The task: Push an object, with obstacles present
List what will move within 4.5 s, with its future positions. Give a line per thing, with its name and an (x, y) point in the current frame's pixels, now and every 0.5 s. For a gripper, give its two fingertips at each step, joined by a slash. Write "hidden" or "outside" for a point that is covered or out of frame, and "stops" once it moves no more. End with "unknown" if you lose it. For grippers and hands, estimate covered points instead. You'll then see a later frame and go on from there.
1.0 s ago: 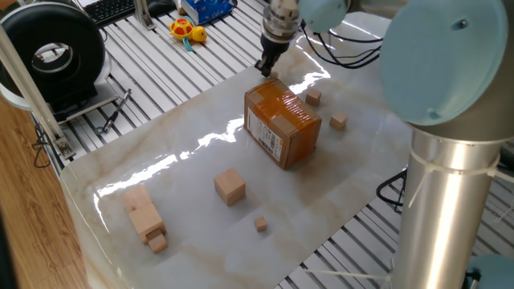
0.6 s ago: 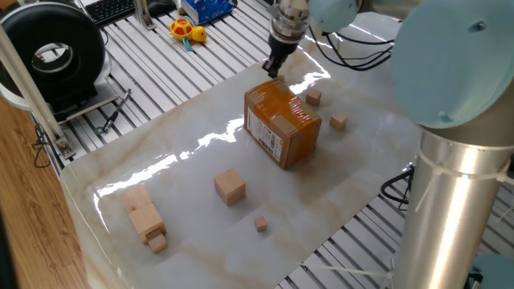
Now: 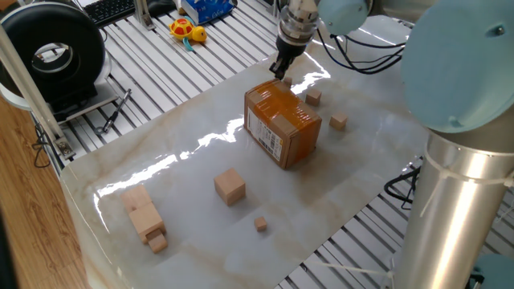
small wooden cube: (288, 83) (288, 83) (289, 84) (293, 86) (297, 87) (298, 88) (301, 89) (303, 90) stops
gripper: (278, 78)/(279, 77) (274, 76)/(274, 75) (278, 79)/(278, 79) (286, 84)/(287, 84) (287, 84)/(287, 84) (282, 80)/(282, 80) (289, 82)/(289, 81) (297, 88)/(297, 87) (296, 87)/(296, 87) (291, 80)/(291, 80)

